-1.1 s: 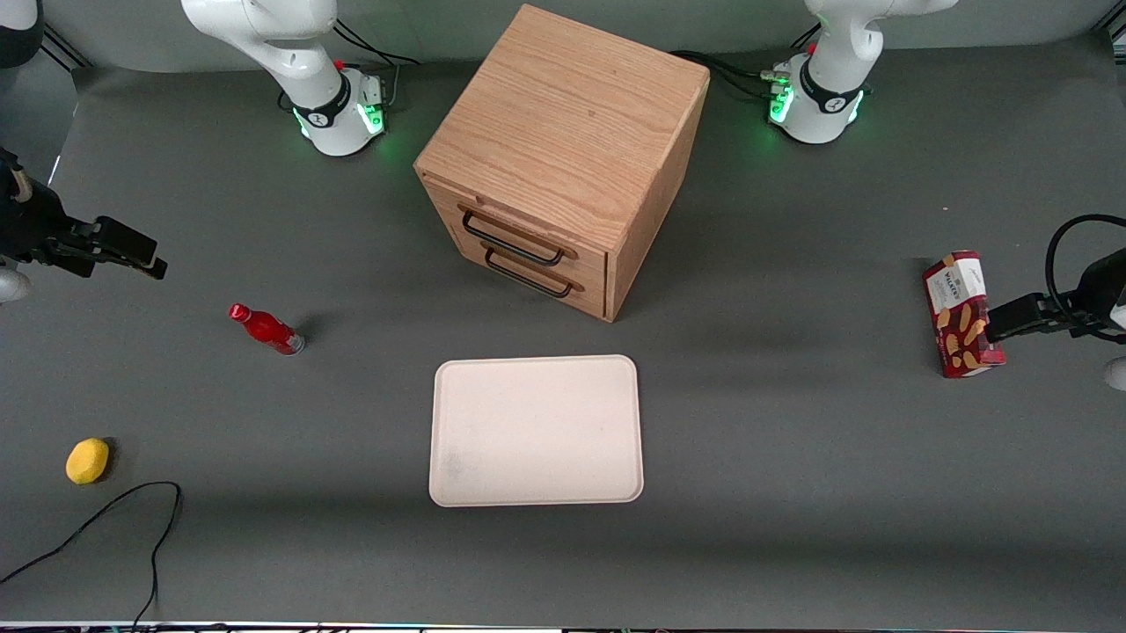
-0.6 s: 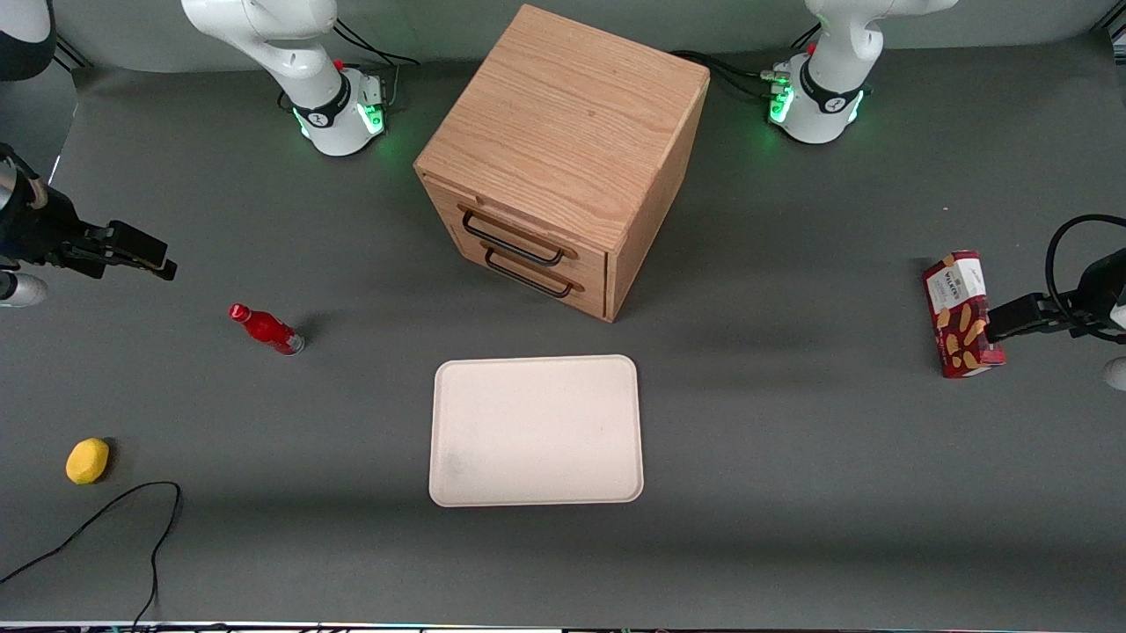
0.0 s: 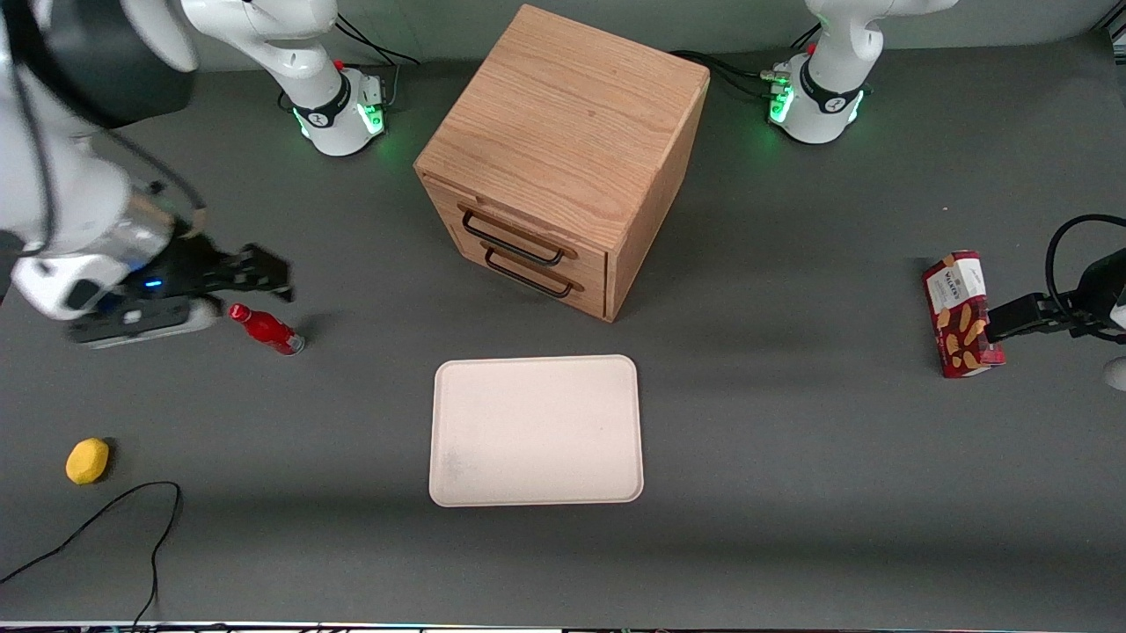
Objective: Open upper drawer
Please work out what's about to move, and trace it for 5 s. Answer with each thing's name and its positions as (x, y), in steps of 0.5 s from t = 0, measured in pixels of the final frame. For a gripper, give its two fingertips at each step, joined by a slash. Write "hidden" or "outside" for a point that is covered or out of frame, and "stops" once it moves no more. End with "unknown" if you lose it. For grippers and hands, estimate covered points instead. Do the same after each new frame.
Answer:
wooden upper drawer with black handle: (551, 174) (551, 174) (551, 174) (551, 174) (551, 174) (547, 180) (528, 214) (502, 256) (483, 289) stops
gripper: (223, 308)/(288, 296) (404, 253)/(460, 214) (448, 257)/(484, 207) (475, 275)/(505, 227) (481, 285)/(510, 237) (479, 300)/(505, 252) (448, 330)/(477, 282) (409, 376)/(444, 329) (370, 406)/(410, 361) (376, 401)/(417, 355) (231, 392)/(292, 351)

